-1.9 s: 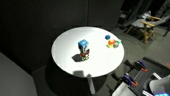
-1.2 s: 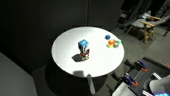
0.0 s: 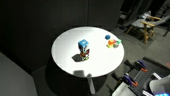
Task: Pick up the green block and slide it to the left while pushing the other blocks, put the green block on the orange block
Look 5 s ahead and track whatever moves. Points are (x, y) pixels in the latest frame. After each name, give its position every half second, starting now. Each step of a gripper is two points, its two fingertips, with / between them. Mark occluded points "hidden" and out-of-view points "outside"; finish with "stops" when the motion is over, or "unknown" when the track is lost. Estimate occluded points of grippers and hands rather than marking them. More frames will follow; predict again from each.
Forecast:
gripper: (127, 21)/(121, 25) (127, 20)/(120, 24) (126, 16)/(118, 19) (126, 17)/(118, 20) (127, 21)/(118, 24) (126, 22)/(118, 25) (124, 23)/(116, 26) (124, 24)/(116, 26) (122, 27)/(115, 29) (118, 30)/(112, 32) (119, 33)/(112, 35)

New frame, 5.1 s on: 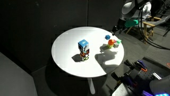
gripper: (119, 34)/(113, 36) (121, 38)/(115, 39) (124, 38)/(118, 39) (125, 38)/(119, 39) (125, 38)/(119, 40) (126, 38)/(120, 40) (125, 37)/(120, 39) (125, 37)/(120, 39) (126, 39)/(121, 40) (124, 39)/(120, 42) (123, 40)/(120, 42)

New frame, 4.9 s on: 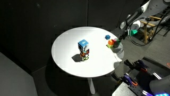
gripper: (124, 40)/(120, 42) (123, 40)/(119, 42) (123, 40)/(119, 42) (123, 40)/(119, 42) (122, 40)/(119, 42) (122, 40)/(118, 42) (121, 41)/(119, 43) (121, 41)/(119, 43) (122, 41)/(119, 42) (121, 41)/(119, 43) (120, 41)/(118, 43)

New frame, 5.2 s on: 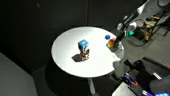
green block: (118, 41) (117, 41) (116, 41) (116, 41) (115, 42) (114, 42) (113, 42) (113, 42) (113, 43) (112, 44) (112, 44)
orange block: (111, 42) (111, 42) (111, 42) (111, 42) (111, 43) (110, 43) (110, 44) (109, 45) (109, 45) stops
yellow-green block: (110, 45) (110, 45) (110, 45) (110, 45) (110, 46) (109, 46) (109, 47) (109, 48) stops
pink block: (113, 41) (112, 41) (111, 42) (111, 42) (110, 42) (110, 42) (109, 43) (108, 43) (107, 44) (107, 44) (106, 45)
gripper: (120, 41)/(117, 43) (119, 41)/(116, 43) (118, 42)/(116, 43) (117, 42)/(115, 43) (117, 42)/(114, 43) (116, 42)/(113, 44) (115, 43)/(113, 44) (115, 43)/(113, 44) (115, 44)/(113, 45) (115, 44)/(112, 46) (114, 45)/(112, 46)

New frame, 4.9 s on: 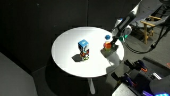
green block: (112, 44) (112, 44) (113, 43) (114, 41) (115, 40) (114, 40) (113, 40) (112, 41) (110, 41) (109, 42) (109, 42)
gripper: (114, 45)/(112, 46) (114, 44)/(112, 46) (116, 42)/(114, 44) (117, 40)/(115, 42) (118, 39)/(115, 41) (117, 40)/(115, 42) (116, 39)/(113, 41) (115, 39)/(112, 41) (114, 40)/(111, 42) (112, 41)/(110, 43) (112, 40)/(109, 43)

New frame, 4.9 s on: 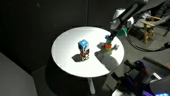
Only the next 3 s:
gripper: (112, 40)/(109, 43) (113, 40)/(109, 43) (114, 38)/(110, 41) (114, 38)/(110, 41) (118, 38)/(114, 41) (122, 40)/(117, 43) (124, 40)/(119, 43)

